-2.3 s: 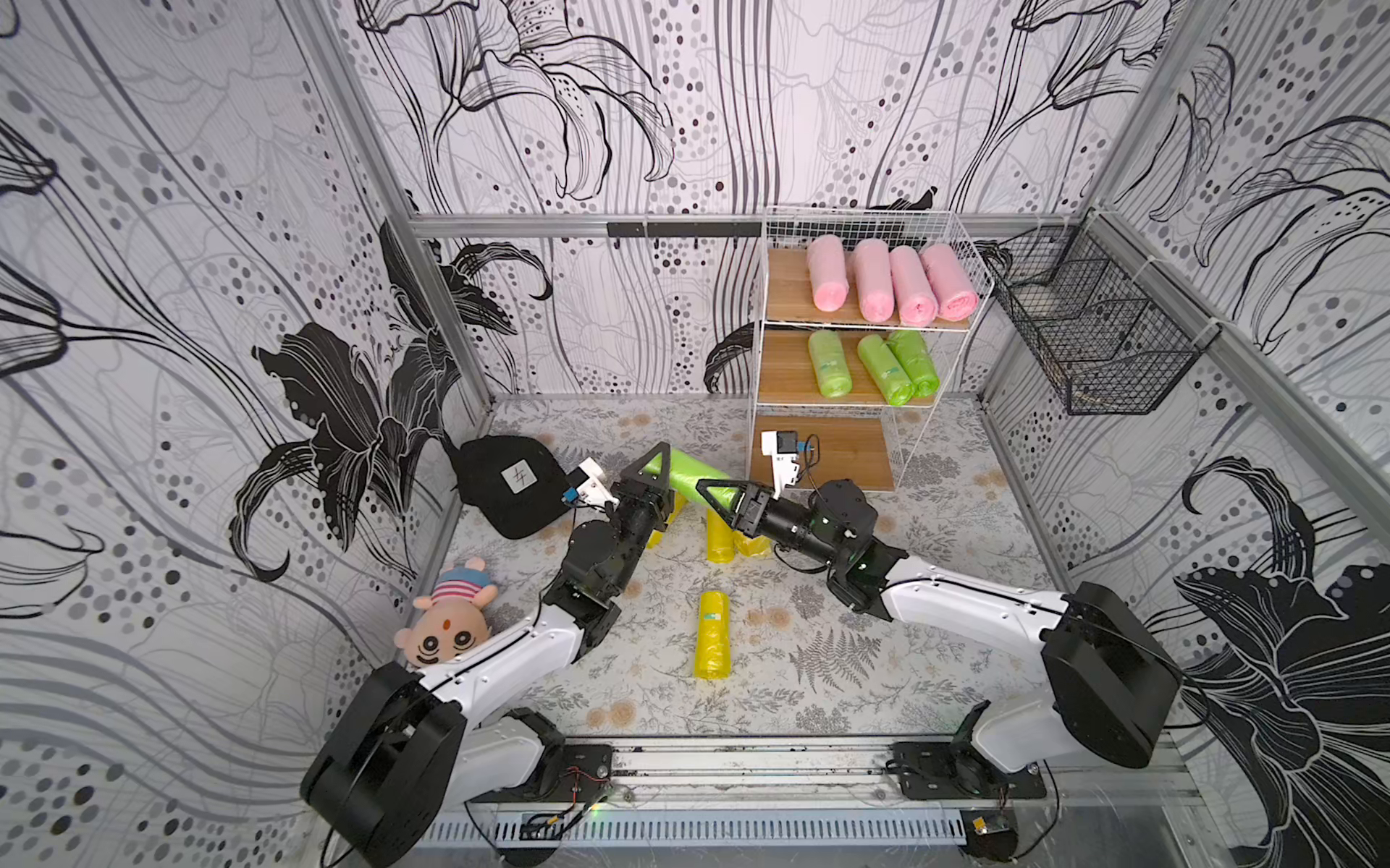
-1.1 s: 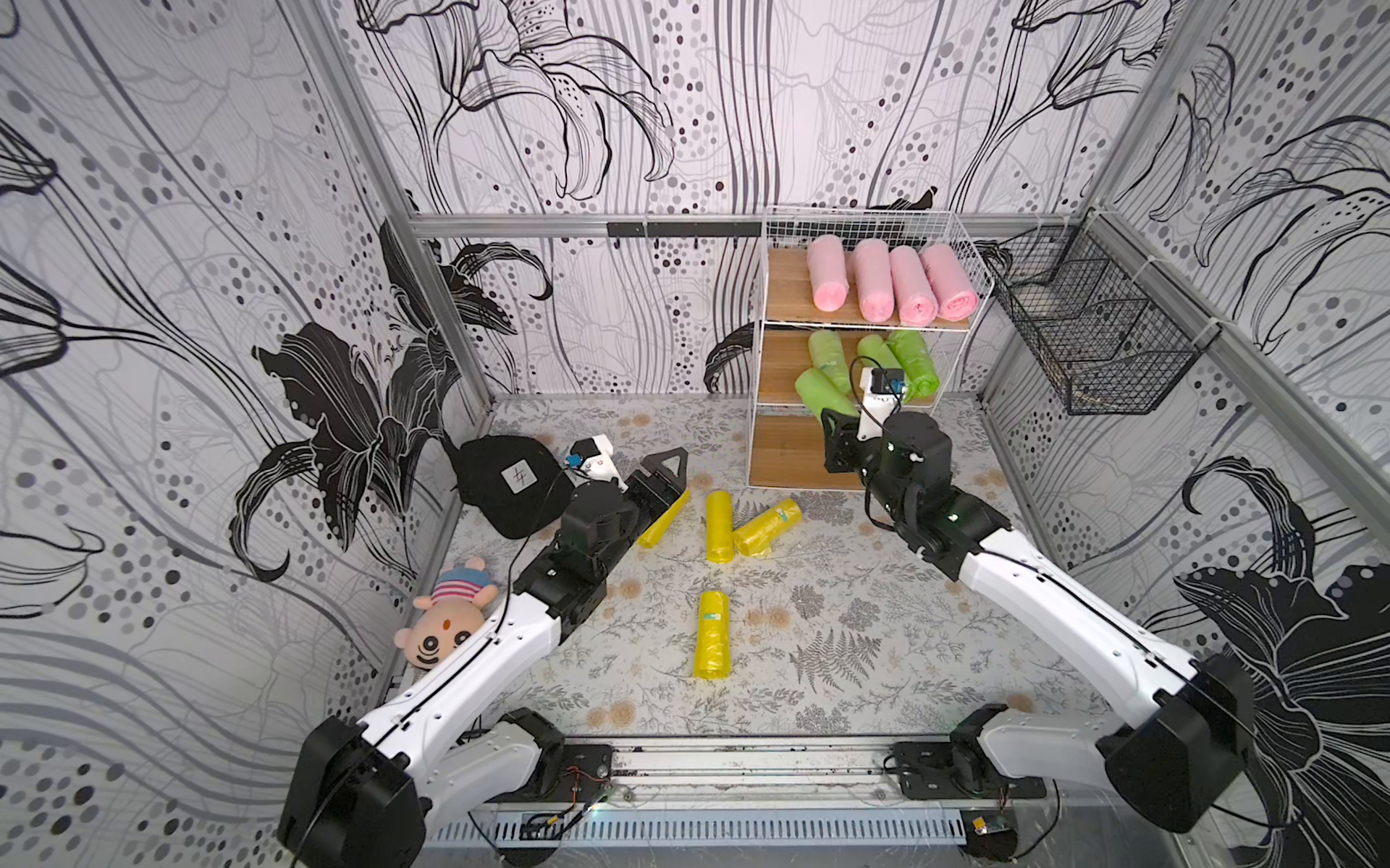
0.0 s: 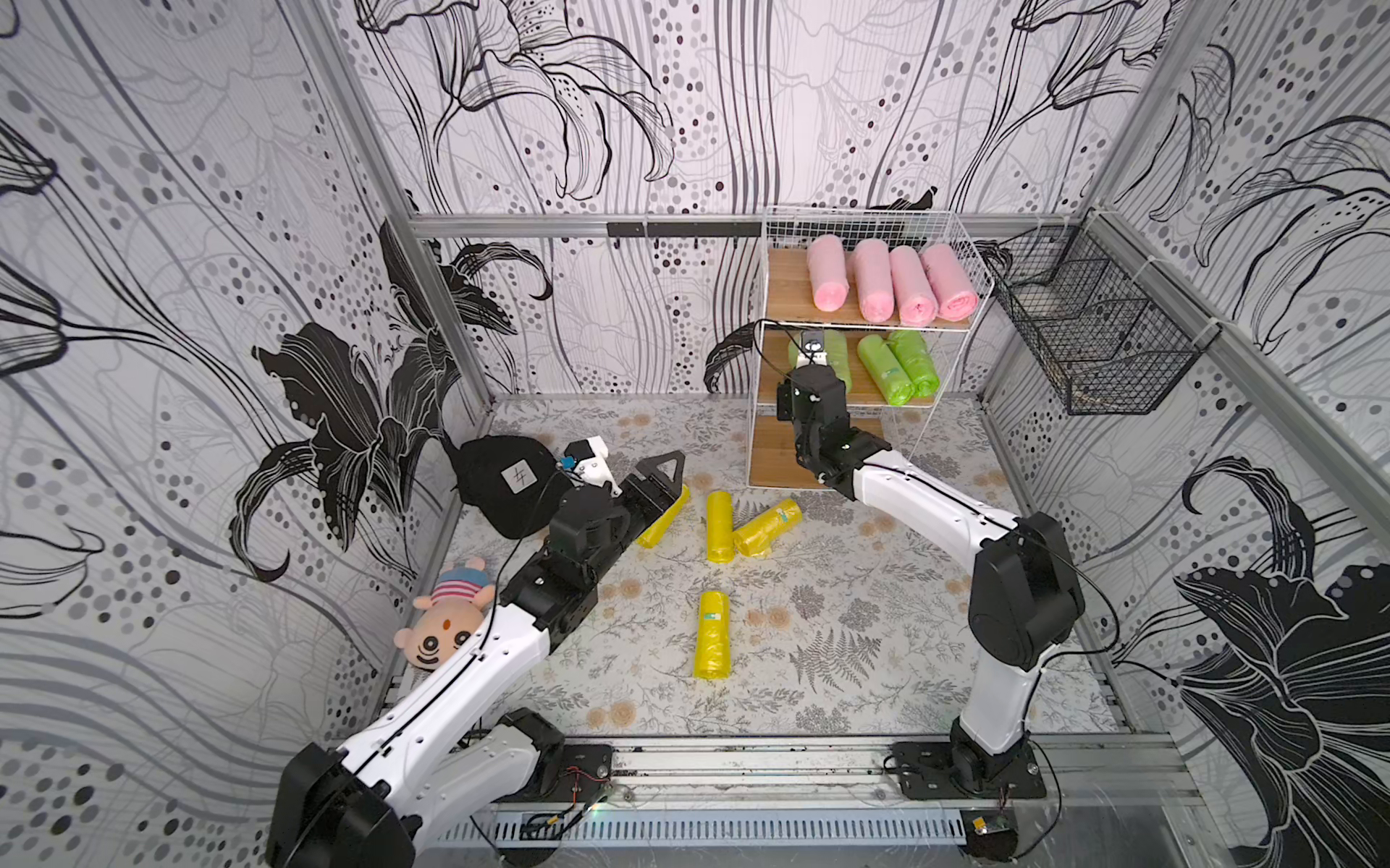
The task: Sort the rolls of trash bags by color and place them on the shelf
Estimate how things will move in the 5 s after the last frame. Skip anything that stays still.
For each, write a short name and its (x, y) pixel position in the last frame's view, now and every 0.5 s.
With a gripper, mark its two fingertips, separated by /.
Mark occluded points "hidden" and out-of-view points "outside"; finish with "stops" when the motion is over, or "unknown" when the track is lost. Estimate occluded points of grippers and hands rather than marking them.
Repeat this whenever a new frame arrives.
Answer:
light green trash bag roll: hidden hidden hidden hidden hidden (554, 625) (554, 625) (554, 625) (585, 576) (620, 529) (660, 484)
robot's left gripper: (659, 479)/(682, 456) (658, 480)/(681, 458) (658, 480)/(680, 457) (655, 483)/(679, 460) (634, 531)/(672, 513) (607, 541)/(652, 543) (566, 586)/(606, 606) (566, 600)/(593, 618) (576, 571)/(588, 576) (624, 471)/(625, 471) (640, 455)/(640, 454)
robot's right gripper: (799, 370)/(819, 369) (818, 367)/(843, 367) (808, 374)/(845, 374) (810, 388)/(851, 392) (819, 430)/(860, 434) (819, 498)/(857, 495) (817, 514)/(853, 510) (813, 515)/(849, 511) (813, 519)/(848, 515) (766, 528)/(789, 519) (727, 511)/(746, 509)

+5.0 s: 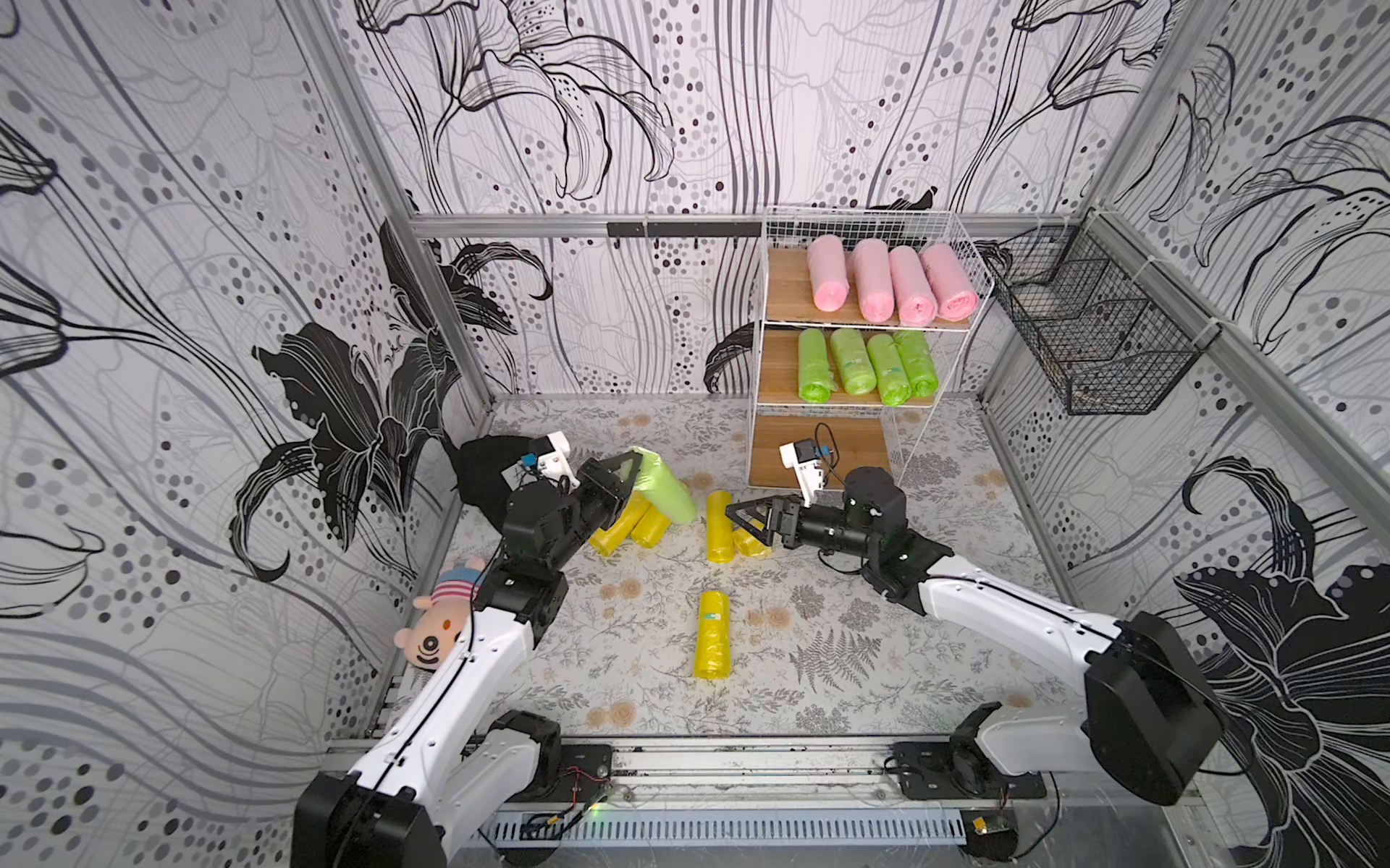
light green trash bag roll: (660, 484) (667, 512) (675, 582) (680, 597) (680, 598) (681, 601) (679, 570) (685, 488) (702, 484) (726, 475) (768, 448)
robot's left gripper: (640, 455)/(640, 454) (655, 481)/(655, 480) (687, 537)/(694, 534) (676, 542)/(703, 540) (671, 582)/(703, 590) (672, 586)/(703, 594) (669, 556)/(686, 558) (679, 475)/(688, 467) (703, 465)/(705, 457) (710, 465)/(711, 456) (678, 483)/(692, 461)
robot's right gripper: (727, 511)/(746, 509) (713, 518)/(738, 521) (739, 522)/(770, 520) (750, 528)/(782, 527) (758, 534)/(791, 533) (762, 535)/(796, 534) (763, 532)/(795, 531) (735, 513)/(754, 508) (716, 509)/(729, 503) (725, 492)/(732, 490) (774, 463)/(793, 462)

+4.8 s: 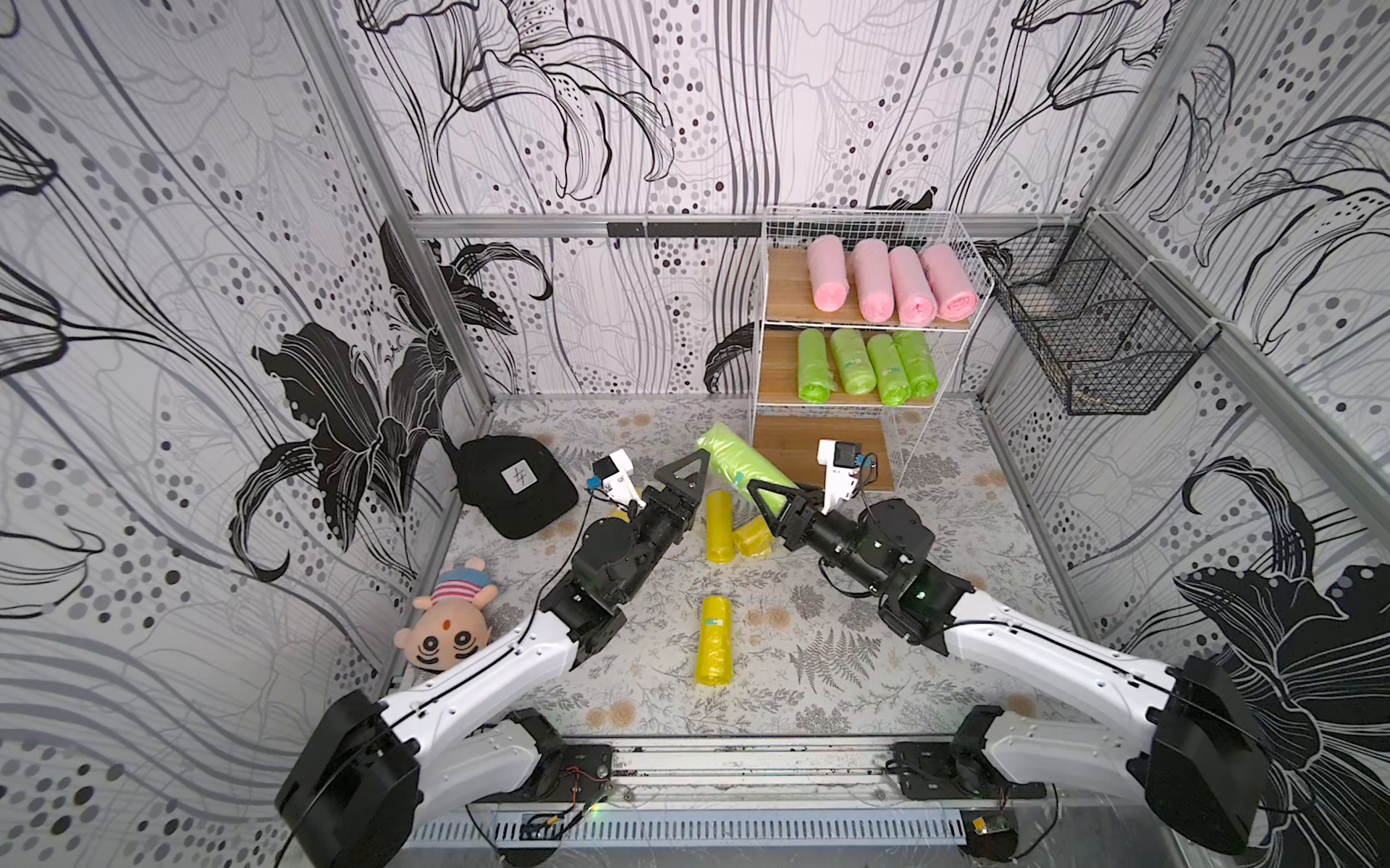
light green trash bag roll: (747, 469) (799, 417) (787, 385) (778, 364) (781, 361) (785, 360) stops
robot's left gripper: (700, 475)/(707, 454) (660, 482)/(685, 463) (655, 489)/(684, 472) (650, 488)/(678, 471) (648, 490)/(678, 473) (649, 491)/(678, 474) (650, 492)/(679, 475) (678, 490)/(713, 478) (699, 507)/(735, 500) stops
robot's right gripper: (750, 485)/(763, 482) (792, 436)/(816, 435) (781, 397)/(805, 398) (769, 374)/(793, 376) (770, 364)/(804, 368) (766, 373)/(809, 377) (768, 383)/(812, 390) (825, 396)/(867, 399) (879, 412)/(906, 415) (874, 405)/(894, 407) (885, 401)/(907, 404)

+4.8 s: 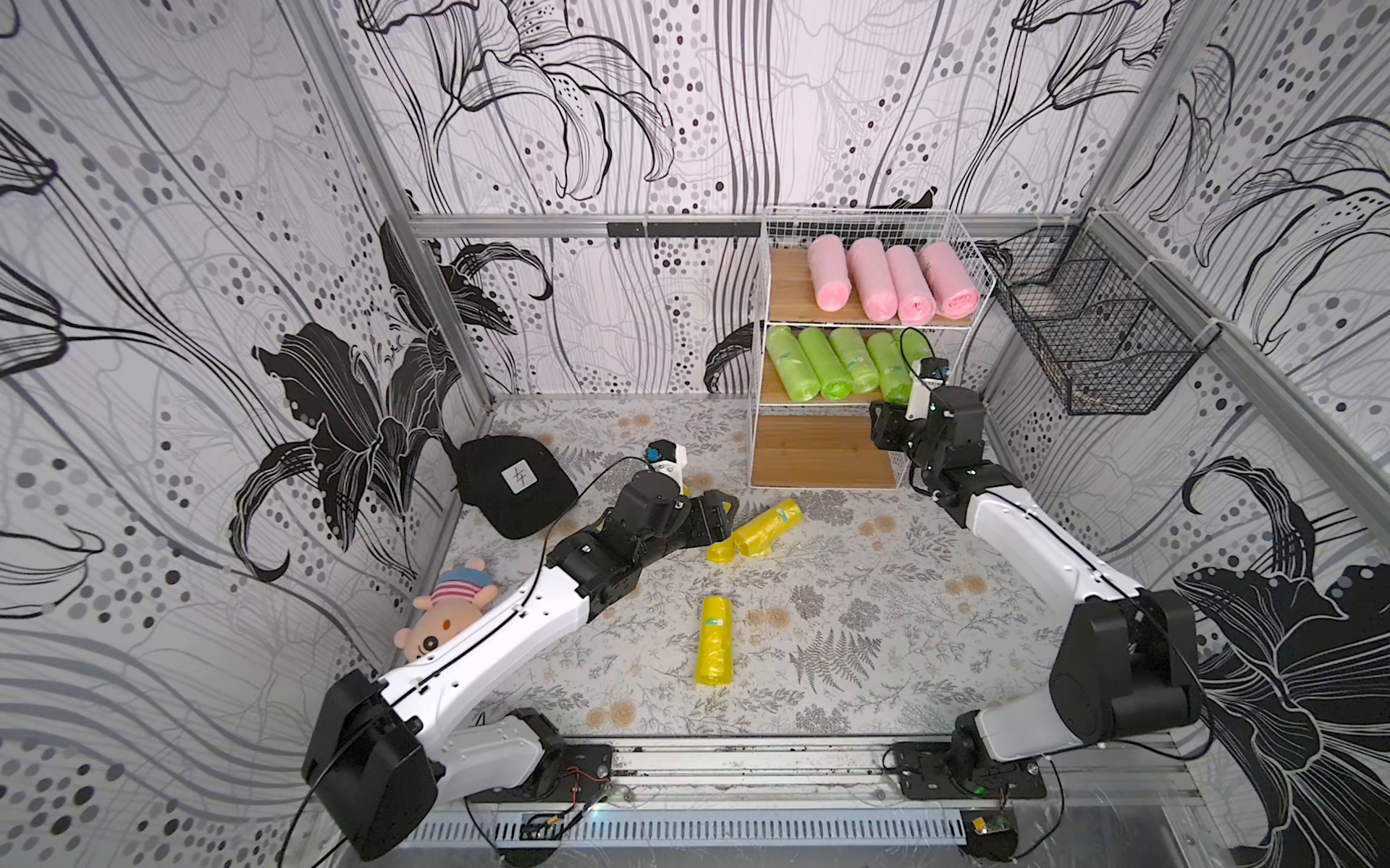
yellow trash bag roll: (767, 525) (767, 525) (767, 525) (768, 525) (770, 525) (773, 523) (773, 521) (775, 501) (776, 482) stops
robot's left gripper: (698, 509)/(735, 502) (698, 508)/(735, 503) (697, 509)/(734, 503) (716, 549)/(754, 552) (734, 537)/(764, 557) (737, 520)/(764, 544) (736, 511)/(762, 537) (748, 524)/(762, 535) (760, 496)/(774, 497) (761, 486)/(779, 484) (758, 487)/(785, 482)
robot's right gripper: (872, 405)/(897, 409) (884, 394)/(901, 397) (878, 389)/(898, 392) (859, 485)/(890, 490) (840, 541)/(870, 546) (842, 542)/(873, 548) (843, 548)/(874, 554) (849, 552)/(880, 558) (850, 553)/(881, 559) (851, 554)/(882, 559) (841, 543)/(870, 549)

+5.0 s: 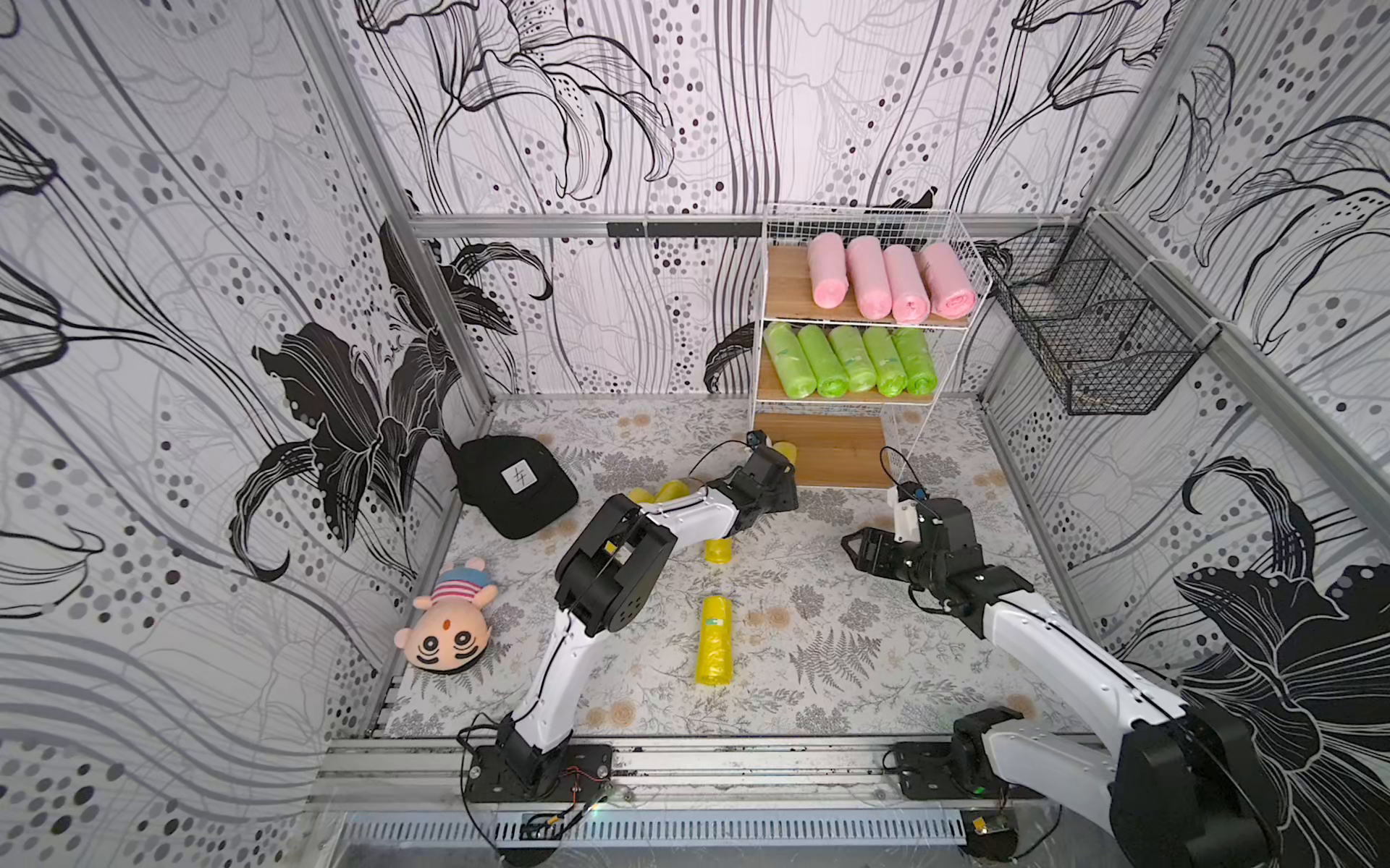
yellow trash bag roll: (719, 527) (719, 527) (719, 527) (719, 527) (719, 527) (719, 527) (719, 527) (719, 527) (717, 529) (712, 518) (716, 496)
robot's left gripper: (758, 487)/(785, 482) (737, 499)/(772, 489) (720, 499)/(757, 490) (711, 501)/(748, 493) (705, 499)/(744, 491) (703, 499)/(741, 491) (693, 509)/(733, 501) (685, 517)/(725, 511) (702, 507)/(735, 505) (693, 504)/(711, 496) (704, 481)/(706, 466)
robot's right gripper: (841, 543)/(870, 549) (806, 518)/(831, 531) (774, 498)/(800, 516) (771, 485)/(787, 496) (772, 472)/(786, 480) (767, 462)/(782, 467) (761, 465)/(788, 473) (785, 484)/(816, 493) (805, 518)/(838, 526) (801, 533)/(831, 542) (745, 531)/(769, 539)

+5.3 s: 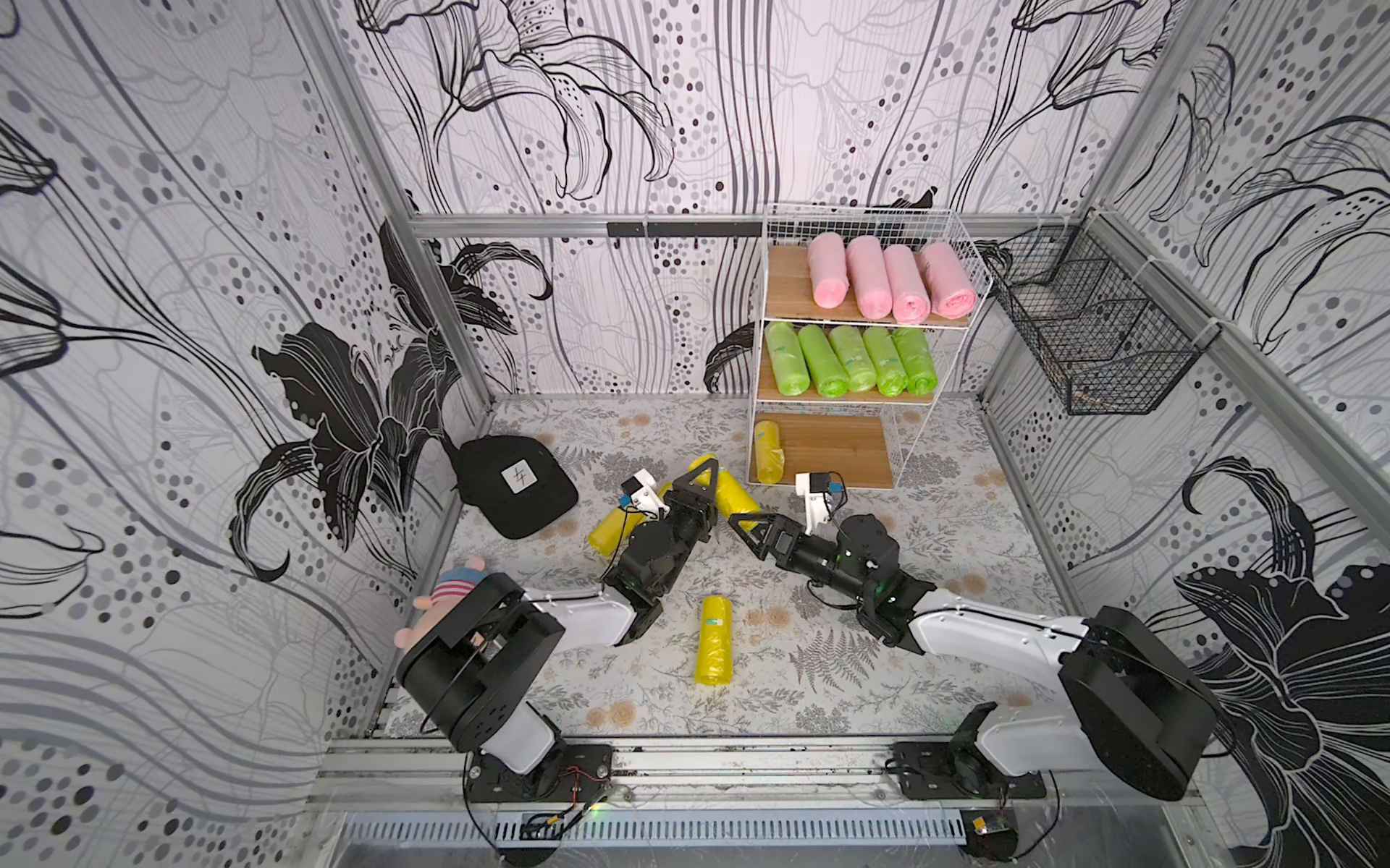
yellow trash bag roll: (728, 495) (730, 493) (733, 494) (809, 481) (817, 474) (797, 457) stops
robot's left gripper: (713, 475)/(711, 461) (716, 474)/(713, 461) (717, 476)/(713, 461) (704, 485)/(708, 460) (692, 494)/(712, 472) (684, 492)/(705, 471) (681, 492)/(703, 471) (676, 494)/(698, 473) (669, 513)/(699, 495) (691, 591)/(732, 583) (709, 611)/(740, 606)
robot's right gripper: (731, 520)/(751, 529) (735, 498)/(746, 505) (735, 495)/(742, 501) (807, 479)/(816, 486) (819, 478)/(831, 485) (795, 448)/(806, 455) (788, 445)/(801, 455) (782, 451)/(804, 469) (787, 448)/(817, 469) (811, 457)/(848, 476) (821, 495)/(861, 512)

